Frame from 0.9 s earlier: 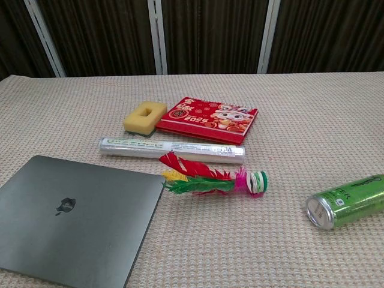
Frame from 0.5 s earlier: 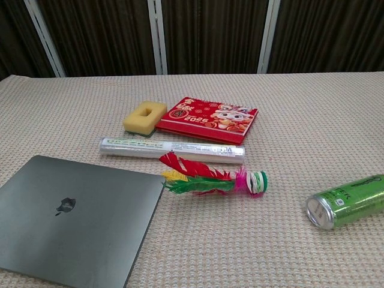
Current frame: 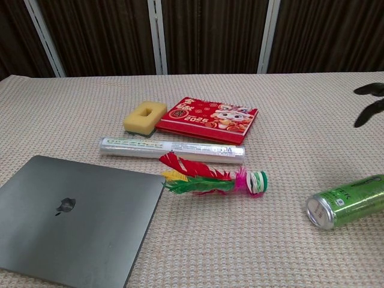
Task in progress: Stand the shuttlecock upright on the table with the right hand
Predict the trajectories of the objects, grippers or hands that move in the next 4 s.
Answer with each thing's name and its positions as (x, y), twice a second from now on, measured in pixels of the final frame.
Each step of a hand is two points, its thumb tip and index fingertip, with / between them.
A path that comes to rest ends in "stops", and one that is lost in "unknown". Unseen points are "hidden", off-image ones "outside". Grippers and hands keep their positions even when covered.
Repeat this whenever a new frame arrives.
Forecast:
colorful feather shuttlecock: (213, 179) (213, 179) (213, 179) (213, 179) (213, 178) (220, 161) (231, 140) (237, 137) (238, 137)
right robot hand: (383, 174)/(356, 126) (295, 178)/(269, 138) (234, 189)/(211, 151) (199, 193)/(183, 162) (188, 188)/(185, 168) (197, 158)/(196, 142) (227, 127)/(227, 112) (256, 113)/(238, 54) (331, 94)/(300, 14)

